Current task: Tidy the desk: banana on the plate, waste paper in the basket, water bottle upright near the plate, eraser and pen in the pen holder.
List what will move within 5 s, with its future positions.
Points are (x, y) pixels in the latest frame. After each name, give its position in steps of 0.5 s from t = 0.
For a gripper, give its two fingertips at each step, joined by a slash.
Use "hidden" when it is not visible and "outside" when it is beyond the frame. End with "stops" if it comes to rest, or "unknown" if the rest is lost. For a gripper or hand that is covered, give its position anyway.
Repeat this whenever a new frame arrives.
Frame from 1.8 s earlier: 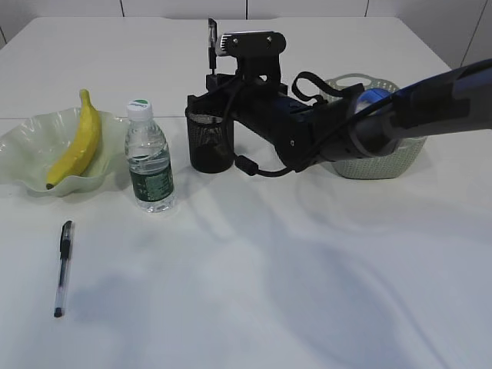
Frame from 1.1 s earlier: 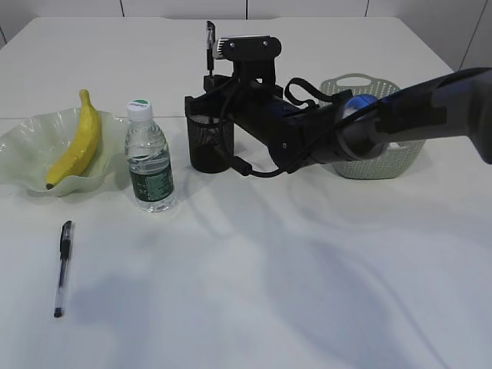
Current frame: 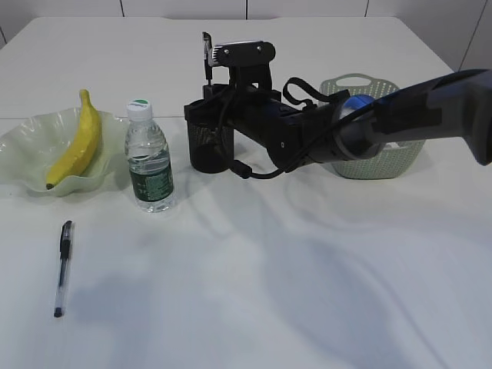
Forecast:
black-capped clear pen: (210, 82) (209, 99) (209, 116) (208, 123) stops
robot's left gripper: outside outside outside outside outside outside outside outside/(12, 218) (28, 200)/(67, 192) (46, 233)/(82, 226) (69, 211)/(101, 202)
robot's right gripper: (208, 95)/(211, 94) (203, 93)/(215, 91) (202, 87)/(216, 85) (212, 84)/(227, 81) (262, 123)/(278, 119) (306, 165)/(323, 159) (335, 194)/(352, 186) stops

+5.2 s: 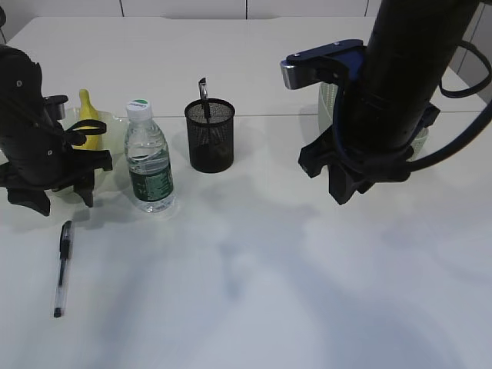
robot's left gripper: (64, 212)/(97, 204) (60, 233)/(96, 228) (59, 257)/(98, 252) (57, 290)/(96, 278) (47, 302)/(86, 291) (56, 305)/(93, 294) (60, 301)/(97, 290) (59, 304)/(96, 293) (64, 312)/(101, 301) (71, 312)/(80, 310) (69, 310)/(73, 309)

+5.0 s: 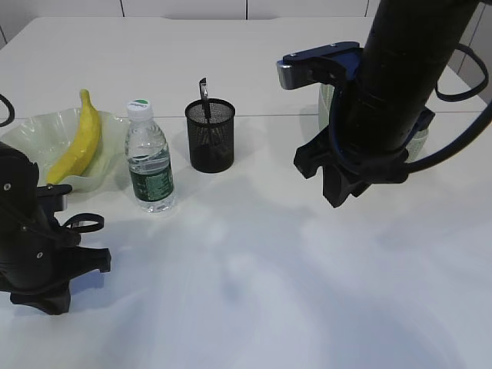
black-capped clear pen: (66, 267) (66, 266) (64, 260) (59, 234) (42, 210) (16, 170) (1, 143) hidden (0, 97) (34, 87) (55, 67)
robot's left gripper: (69, 309)/(73, 309) (67, 308)/(70, 308) (65, 307)/(69, 306) (61, 279)/(64, 279) (44, 258)/(48, 257) (19, 222)/(23, 222) (5, 203)/(9, 202) outside outside/(2, 178) (37, 163)/(40, 163) (64, 140)/(67, 140)
robot's right gripper: (330, 201)/(347, 193) (330, 201)/(347, 193) (330, 201)/(347, 193) (330, 201)/(347, 193) (331, 201)/(347, 193) (331, 202)/(346, 192) (329, 204)/(343, 193) (308, 212)/(322, 202) (225, 164)/(238, 159) (143, 57)/(155, 61) (115, 18)/(128, 22)

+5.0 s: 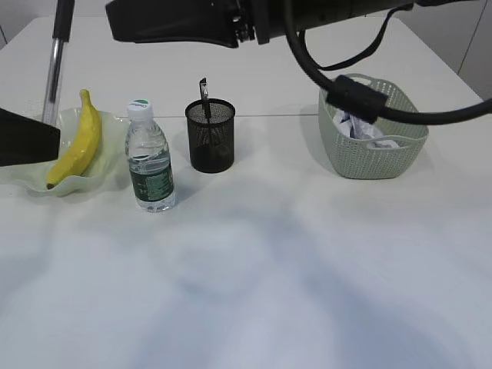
black-capped clear pen: (55, 67) (64, 55) (68, 44) (74, 38) (83, 38) (100, 45) (110, 38) (111, 38) (110, 38) (113, 39) (141, 43)
robot's left gripper: (64, 140)/(67, 140) (80, 123)/(83, 123) (80, 114)/(83, 114) (85, 112)/(87, 112) (94, 106)/(97, 106) (112, 114)/(115, 114) (124, 108)/(126, 108) (126, 109)/(128, 108) (124, 109)/(130, 108) (113, 110)/(143, 108) (104, 100)/(144, 98)
robot's right gripper: (115, 18)/(128, 22) outside outside outside outside outside outside outside outside outside outside

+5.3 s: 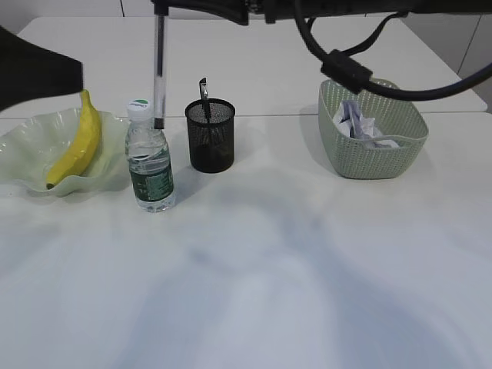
black-capped clear pen: (160, 45) (211, 37) (228, 37) (225, 50) (217, 63) (220, 72) (224, 80) (224, 84) (220, 84) (218, 121) (213, 121)
robot's left gripper: (45, 80)/(85, 71) outside outside outside outside outside outside stops
robot's right gripper: outside outside outside (214, 30)/(217, 30) (207, 48)/(210, 47) (213, 53)/(216, 52) (217, 67)/(220, 67) (216, 67)/(220, 66) (213, 67)/(218, 66) stops

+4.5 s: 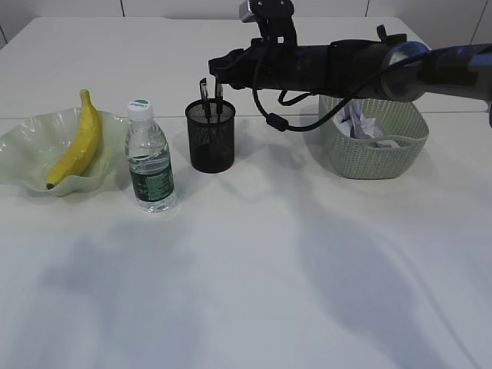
robot's right gripper: (212, 68)/(218, 66) (212, 69)/(220, 67) (224, 65)/(233, 63) (305, 88)/(316, 86) (407, 128)/(420, 125) outside outside stops

